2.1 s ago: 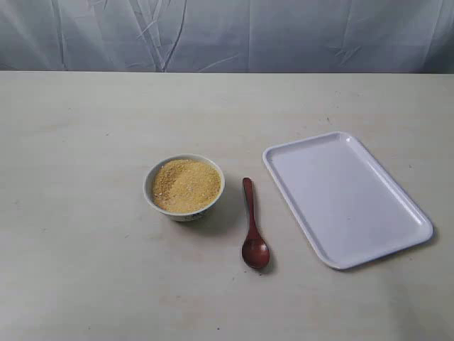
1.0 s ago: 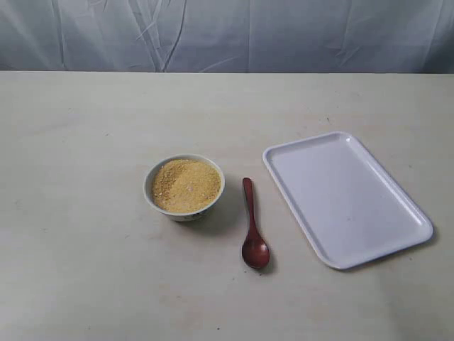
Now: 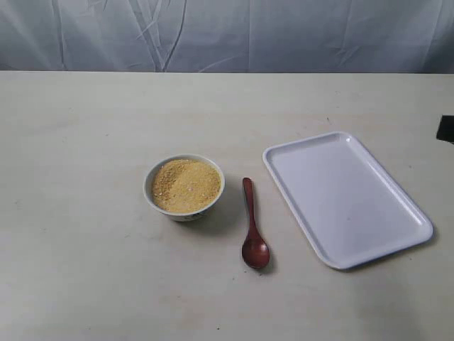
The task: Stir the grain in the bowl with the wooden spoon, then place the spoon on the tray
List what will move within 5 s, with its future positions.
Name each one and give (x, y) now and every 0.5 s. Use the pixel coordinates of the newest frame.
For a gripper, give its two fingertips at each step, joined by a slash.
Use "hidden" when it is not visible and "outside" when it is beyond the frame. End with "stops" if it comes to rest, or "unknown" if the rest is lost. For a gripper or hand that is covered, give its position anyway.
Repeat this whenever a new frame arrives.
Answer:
dark red wooden spoon: (253, 227) (253, 227) (253, 227) (253, 227) (253, 227) (254, 221) (257, 205) (194, 128) (190, 162) (187, 169) (185, 169)
robot's right gripper: (452, 132)/(452, 132) (313, 164)/(313, 164) (257, 192)/(257, 192) (237, 195)/(256, 190) (238, 201)/(258, 196) (243, 210)/(258, 207) (248, 191)/(253, 190) (196, 113)/(200, 115) (188, 141)/(198, 145) (187, 145)/(200, 151) (225, 122)/(240, 125)

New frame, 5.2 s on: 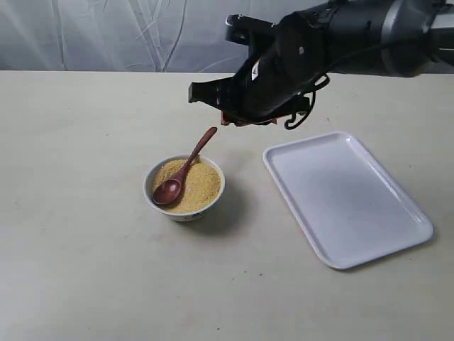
dark red wooden spoon: (184, 169) (184, 169) (184, 170) (184, 171) (188, 172) (190, 154) (208, 141) (211, 139) (195, 128) (189, 119) (183, 114)
robot's right gripper: (223, 119)/(238, 120) (217, 124)/(229, 130) (201, 131)/(220, 145) (196, 134)/(214, 149) (200, 137)/(204, 140) (199, 116)/(202, 120) (212, 88)/(216, 90) (206, 86)/(211, 86) (183, 75)/(188, 73) (180, 88)/(185, 87) (171, 73)/(178, 73)

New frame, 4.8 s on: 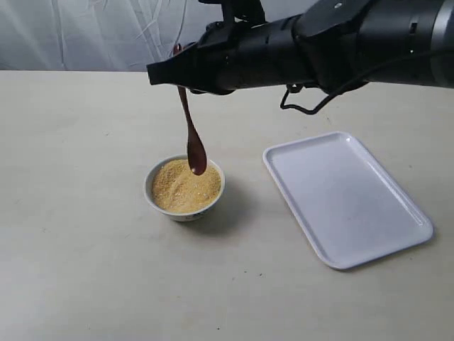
dark red wooden spoon: (189, 116) (173, 110) (183, 109) (190, 119) (195, 133) (199, 146) (193, 139) (204, 133) (201, 146) (197, 146) (192, 124)
robot's right gripper: (172, 73)/(178, 72) (156, 69)/(163, 67) (176, 62)/(182, 63) (204, 77)/(209, 77) (201, 102)/(206, 101) (199, 116)/(204, 116) (193, 100)/(198, 101) (198, 94)/(203, 94) (200, 113)/(205, 113) (195, 113)/(200, 113) (192, 82)/(197, 83)

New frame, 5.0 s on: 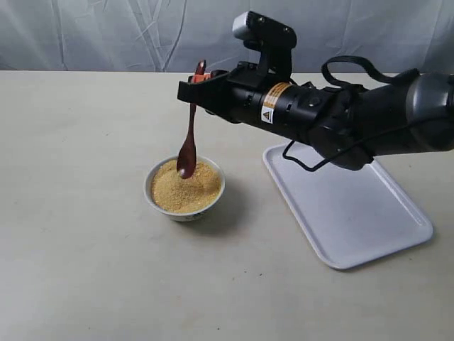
dark red wooden spoon: (192, 124) (183, 130) (180, 148) (187, 145) (197, 134) (199, 144) (196, 150) (189, 136) (177, 154) (182, 151) (187, 148)
robot's right gripper: (192, 82)/(197, 83) (186, 88)/(191, 88) (173, 106)/(179, 105) (182, 109)/(188, 108) (194, 99)/(199, 99) (197, 115)/(202, 115) (194, 117)/(200, 117) (187, 94)/(193, 94) (167, 116)/(173, 115) (188, 88)/(194, 88) (197, 109)/(203, 109)

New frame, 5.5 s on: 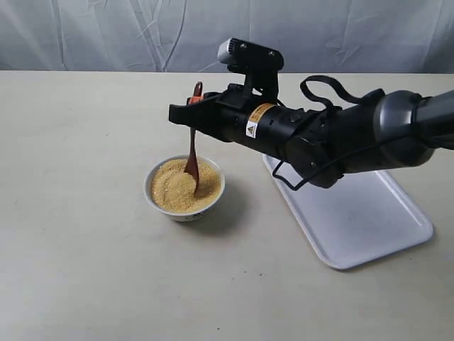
dark red wooden spoon: (192, 145) (192, 136) (195, 123) (251, 120) (351, 144) (344, 180) (344, 188) (348, 190) stops
robot's right gripper: (190, 104)/(196, 104) (185, 83)/(191, 83) (182, 89)/(188, 88) (245, 54)/(252, 54) (339, 107)/(345, 108) (324, 150)/(328, 151) (321, 156)/(325, 157) (319, 162)/(325, 163) (322, 150)/(337, 150) (333, 115)/(333, 115) (387, 118)/(387, 118)

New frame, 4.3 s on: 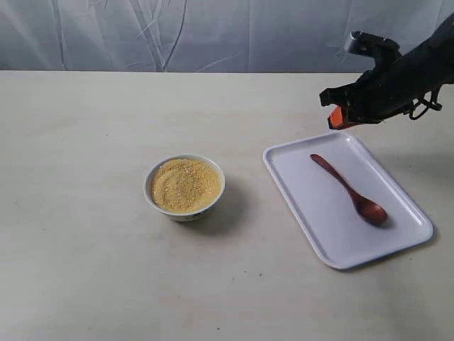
robot's right gripper: (330, 124)/(337, 124) (362, 113)/(363, 113) (421, 121)/(421, 121) outside outside outside outside outside outside outside outside

